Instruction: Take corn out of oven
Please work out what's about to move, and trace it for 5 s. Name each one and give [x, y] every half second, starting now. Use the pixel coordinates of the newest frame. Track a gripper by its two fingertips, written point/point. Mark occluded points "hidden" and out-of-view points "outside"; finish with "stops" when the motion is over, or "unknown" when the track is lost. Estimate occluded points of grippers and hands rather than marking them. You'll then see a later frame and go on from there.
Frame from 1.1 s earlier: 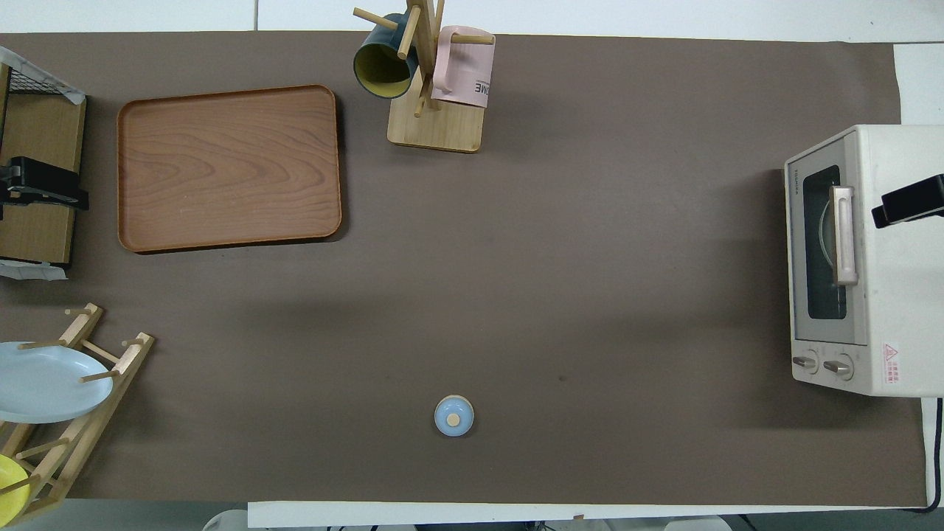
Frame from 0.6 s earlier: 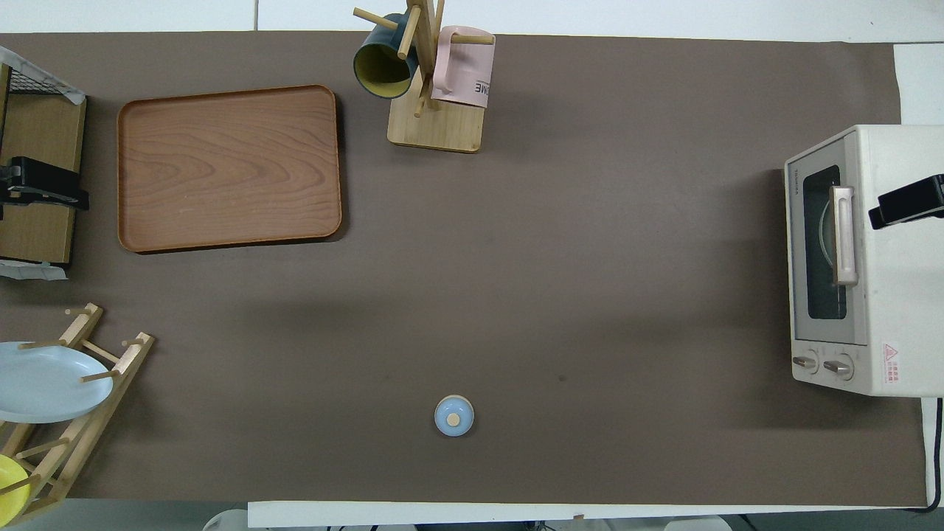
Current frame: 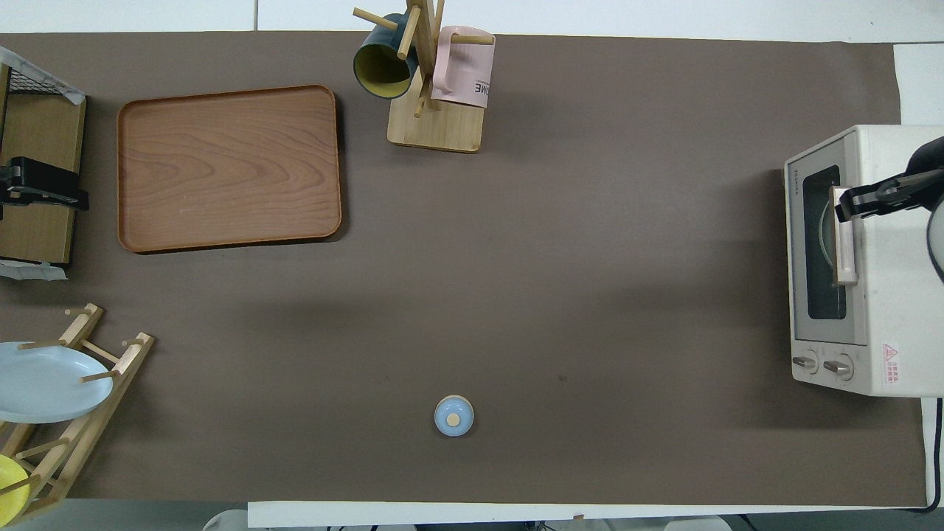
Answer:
toaster oven door with glass window: [826, 239] [826, 239] [821, 239] [762, 245] [746, 251] stops
light green plate: [867, 239] [867, 239] [867, 239] hidden [816, 242] [816, 242] [813, 240] [765, 220] [577, 228] [459, 250] [444, 252]
yellow corn cob: hidden hidden hidden hidden [828, 242] [828, 242] hidden hidden [614, 206] [501, 242] hidden
robot's right gripper: [861, 211]/[841, 215] [841, 228]/[841, 228] [836, 233]/[835, 233] [705, 213]/[704, 213] [676, 194]/[667, 195] [785, 227]/[745, 227] [761, 238]/[739, 239] [726, 229]/[723, 230] [505, 228]/[503, 229] [393, 243]/[388, 242] [475, 169]/[442, 161]

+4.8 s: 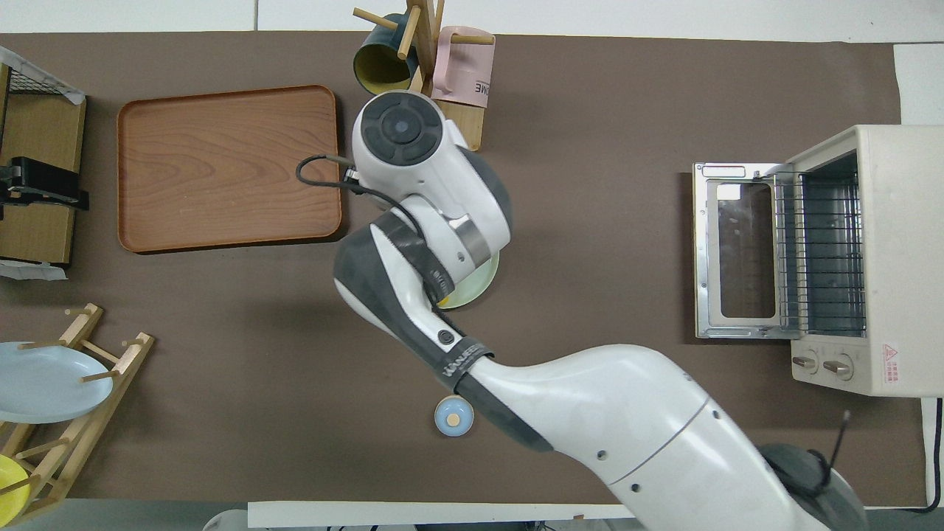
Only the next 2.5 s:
yellow corn cob: hidden [431, 249] [431, 249] [436, 248] [300, 178] [240, 153]
robot's left gripper: [76, 200]/outside [267, 204]/[203, 222] [436, 236]/[384, 251] [444, 238]/[414, 245] [306, 163]/[276, 169] [237, 137]/[197, 141]
robot's right gripper: [415, 206]/[382, 195] [703, 157]/[670, 156] [697, 232]/[696, 232] [676, 245]/[675, 245] [688, 244]/[687, 244] [712, 235]/[712, 235]

